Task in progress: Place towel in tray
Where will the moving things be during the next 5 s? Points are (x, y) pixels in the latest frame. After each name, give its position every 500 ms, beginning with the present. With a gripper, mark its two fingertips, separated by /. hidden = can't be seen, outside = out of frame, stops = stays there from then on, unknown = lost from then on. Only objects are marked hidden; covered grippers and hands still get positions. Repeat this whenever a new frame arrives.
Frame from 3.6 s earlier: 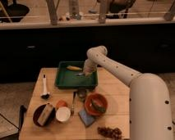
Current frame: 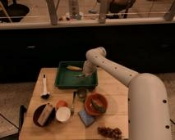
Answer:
small grey towel: (81, 75) (81, 75) (81, 77) (81, 80) stops
robot's right gripper: (85, 78)/(84, 76) (87, 82)/(82, 72) (88, 83)/(81, 69) stops

